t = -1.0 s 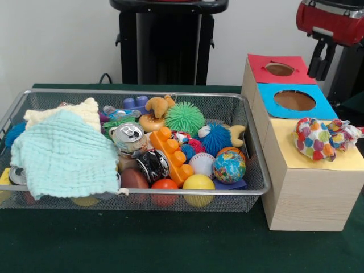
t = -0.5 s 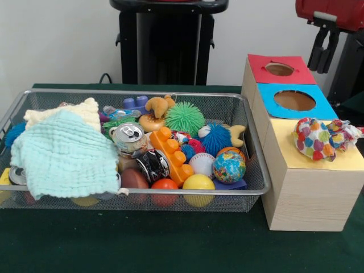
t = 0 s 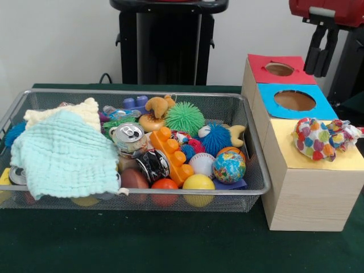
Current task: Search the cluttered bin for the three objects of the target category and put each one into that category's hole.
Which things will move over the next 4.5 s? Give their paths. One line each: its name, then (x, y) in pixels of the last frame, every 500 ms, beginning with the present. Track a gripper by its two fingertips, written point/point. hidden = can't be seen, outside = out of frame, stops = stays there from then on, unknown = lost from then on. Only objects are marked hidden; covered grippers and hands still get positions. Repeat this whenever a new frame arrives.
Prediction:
gripper: (308, 71)/(308, 71) (288, 89)/(288, 89) (282, 114)/(282, 114) (295, 131)/(295, 131) (313, 144)/(313, 144) (315, 149)/(315, 149) (314, 153)/(314, 153) (323, 152)/(323, 152) (340, 145)/(340, 145) (348, 136)/(348, 136)

